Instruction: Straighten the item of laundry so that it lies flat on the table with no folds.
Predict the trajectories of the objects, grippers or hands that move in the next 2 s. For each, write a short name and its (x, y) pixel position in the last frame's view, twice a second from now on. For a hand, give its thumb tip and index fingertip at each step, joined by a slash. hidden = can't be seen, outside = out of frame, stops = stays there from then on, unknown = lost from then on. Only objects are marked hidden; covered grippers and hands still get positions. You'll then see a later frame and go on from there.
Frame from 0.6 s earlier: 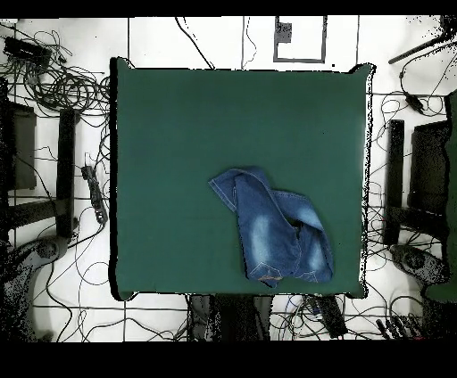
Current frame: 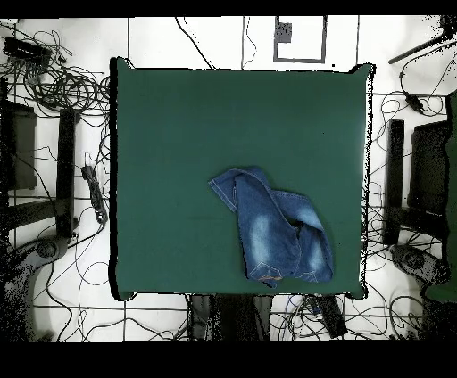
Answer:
black five-fingered robot hand: (400, 338)/(404, 329) outside (407, 322)/(421, 319) (409, 316)/(425, 311) (405, 312)/(423, 306)

